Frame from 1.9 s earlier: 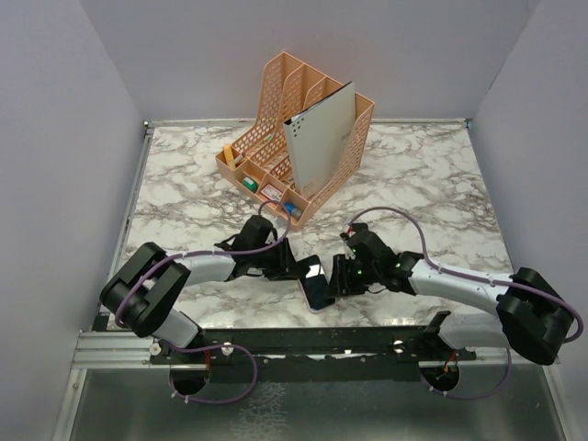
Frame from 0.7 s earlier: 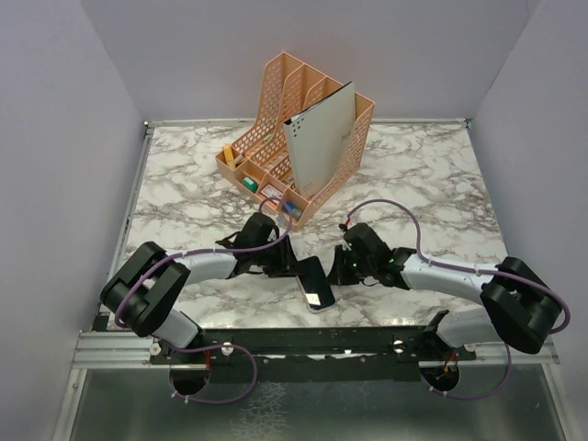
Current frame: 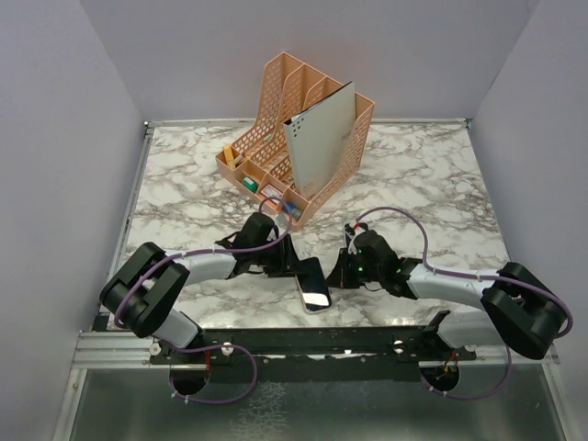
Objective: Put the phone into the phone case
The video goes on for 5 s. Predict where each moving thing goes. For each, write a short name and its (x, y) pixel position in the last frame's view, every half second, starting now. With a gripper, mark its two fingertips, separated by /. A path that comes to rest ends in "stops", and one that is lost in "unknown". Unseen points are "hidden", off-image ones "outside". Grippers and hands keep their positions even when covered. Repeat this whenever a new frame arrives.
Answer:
black phone in pink case: (313, 285) (313, 285) (313, 285) (313, 285) (311, 286) (309, 286) (308, 286) (307, 286) (309, 279) (315, 260) (318, 253)
robot's left gripper: (297, 274)/(306, 271) (296, 274)/(308, 272) (296, 277)/(309, 275) (295, 279)/(305, 277) (298, 285)/(305, 283) (300, 287)/(307, 284) (300, 286)/(308, 284) (297, 287)/(305, 284) (292, 283)/(304, 280) (290, 251)/(311, 254) (302, 255)/(316, 257)
robot's right gripper: (324, 283)/(324, 283) (324, 284)/(325, 284) (323, 284)/(336, 283) (310, 285)/(329, 284) (306, 283)/(324, 286) (302, 275)/(315, 281) (309, 280)/(315, 282) (311, 281)/(315, 282) (311, 283)/(313, 283) (321, 257)/(322, 257) (326, 251)/(326, 251)

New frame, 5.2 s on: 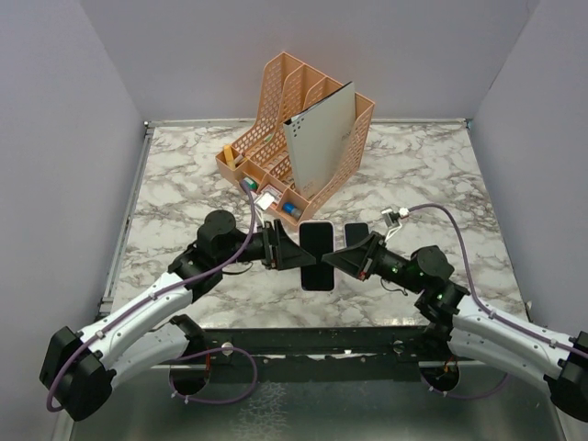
black phone in pink case: (317, 256) (311, 257) (311, 256) (311, 256) (313, 256) (314, 255) (314, 261) (312, 263) (312, 253) (311, 246) (309, 242)
robot's left gripper: (307, 258)/(316, 259) (311, 253)/(312, 254) (310, 252)/(311, 253) (311, 250)/(312, 251) (309, 251)/(312, 252) (307, 243)/(311, 244) (305, 237)/(307, 237) (300, 238)/(304, 238) (293, 236)/(305, 237) (301, 244)/(308, 243) (304, 249)/(307, 249)
robot's right gripper: (324, 255)/(324, 255) (318, 257)/(318, 256) (319, 276)/(319, 273) (320, 279)/(320, 278) (322, 280)/(322, 279) (323, 280)/(323, 279) (323, 286)/(323, 285) (323, 286)/(322, 285) (322, 276)/(322, 275) (319, 270)/(319, 270) (315, 265)/(316, 265)

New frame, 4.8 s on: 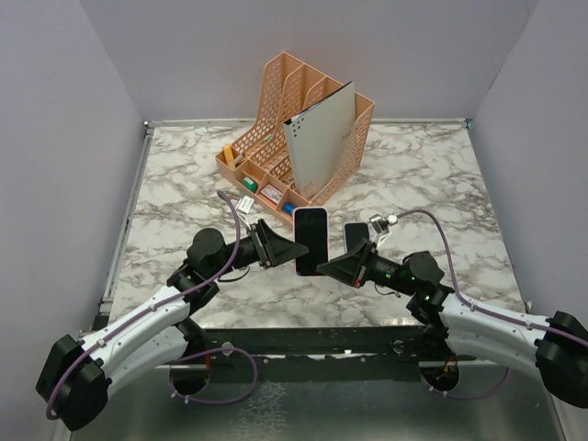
black phone in pink case: (311, 242) (308, 243) (309, 254) (311, 267) (311, 270) (312, 265) (312, 256) (309, 252) (308, 250) (298, 249) (282, 256)
robot's left gripper: (303, 249)/(308, 248) (306, 250)/(307, 250) (307, 262)/(307, 263) (308, 276)/(308, 278) (308, 276)/(308, 278) (308, 272)/(309, 273) (308, 266)/(309, 268) (307, 262)/(308, 263) (305, 259)/(306, 261) (296, 254)/(298, 254) (278, 267)/(281, 267)
robot's right gripper: (318, 266)/(318, 266) (314, 266)/(314, 265) (316, 262)/(317, 255) (317, 252)/(320, 245) (325, 251)/(327, 246) (327, 244)/(327, 243) (323, 241)/(329, 236) (319, 248)/(324, 244) (318, 246)/(318, 246) (317, 249)/(330, 247) (327, 257)/(346, 258)

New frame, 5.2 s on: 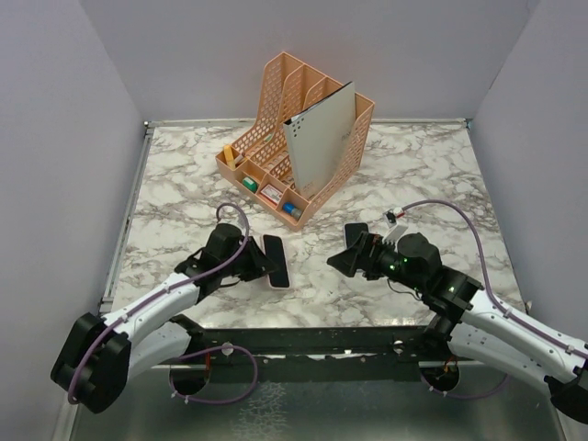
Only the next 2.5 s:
robot's left gripper: (275, 269)/(278, 267) (282, 265)/(284, 264) (274, 272)/(280, 268) (260, 265)/(276, 258) (248, 228)/(275, 222) (248, 205)/(274, 206)
robot's right gripper: (329, 259)/(350, 260) (334, 258)/(356, 259) (338, 255)/(362, 258) (345, 252)/(371, 256) (358, 235)/(386, 241) (383, 214)/(411, 218)

